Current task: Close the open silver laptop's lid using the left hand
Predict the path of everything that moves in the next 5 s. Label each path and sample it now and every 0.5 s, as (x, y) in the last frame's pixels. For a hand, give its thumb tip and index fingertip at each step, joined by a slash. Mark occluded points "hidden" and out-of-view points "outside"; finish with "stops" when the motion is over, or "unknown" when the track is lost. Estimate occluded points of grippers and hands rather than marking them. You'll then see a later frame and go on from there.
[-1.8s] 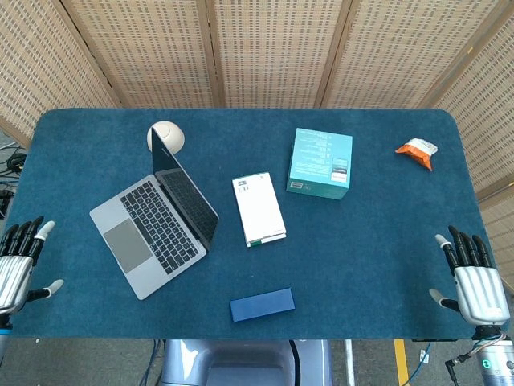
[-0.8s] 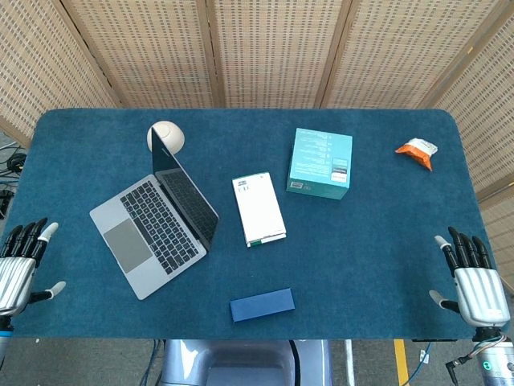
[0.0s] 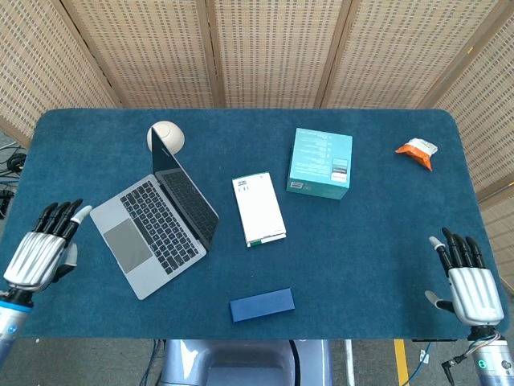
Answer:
left robot hand: (75, 244)/(90, 207) (112, 216)/(137, 184) (143, 189)/(171, 160) (168, 179)/(197, 154) (180, 182)/(208, 159) (178, 187)/(205, 167) (177, 186)/(199, 174) (173, 187)/(194, 179) (167, 192)/(187, 184) (162, 195)/(181, 188) (162, 196)/(179, 190)

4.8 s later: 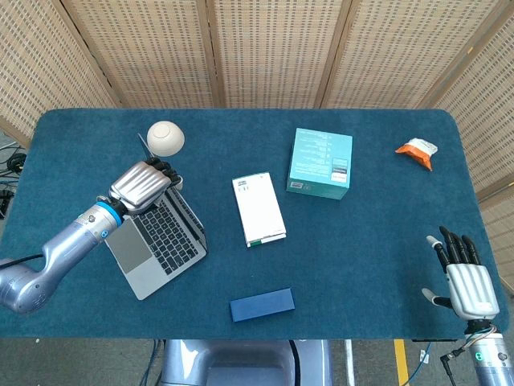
silver laptop: (151, 227) (150, 228) (148, 230) (148, 230) (147, 228) (146, 229) (145, 231) (144, 233) stops
left robot hand: (163, 195)/(181, 188) (160, 199)/(177, 192) (154, 205)/(171, 199) (147, 216)/(163, 210) (138, 225)/(154, 220) (131, 239)/(148, 234) (124, 253)/(140, 248) (121, 263)/(135, 258) (118, 273)/(132, 268) (116, 278)/(130, 275) (112, 284)/(128, 280)

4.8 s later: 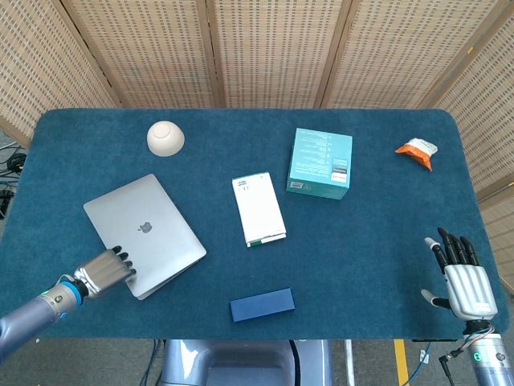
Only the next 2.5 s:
left robot hand: (114, 281)/(129, 278) (110, 288)/(125, 284) (109, 288)/(124, 284) (108, 288)/(122, 284) (115, 271)/(139, 243) (102, 266)/(116, 225)

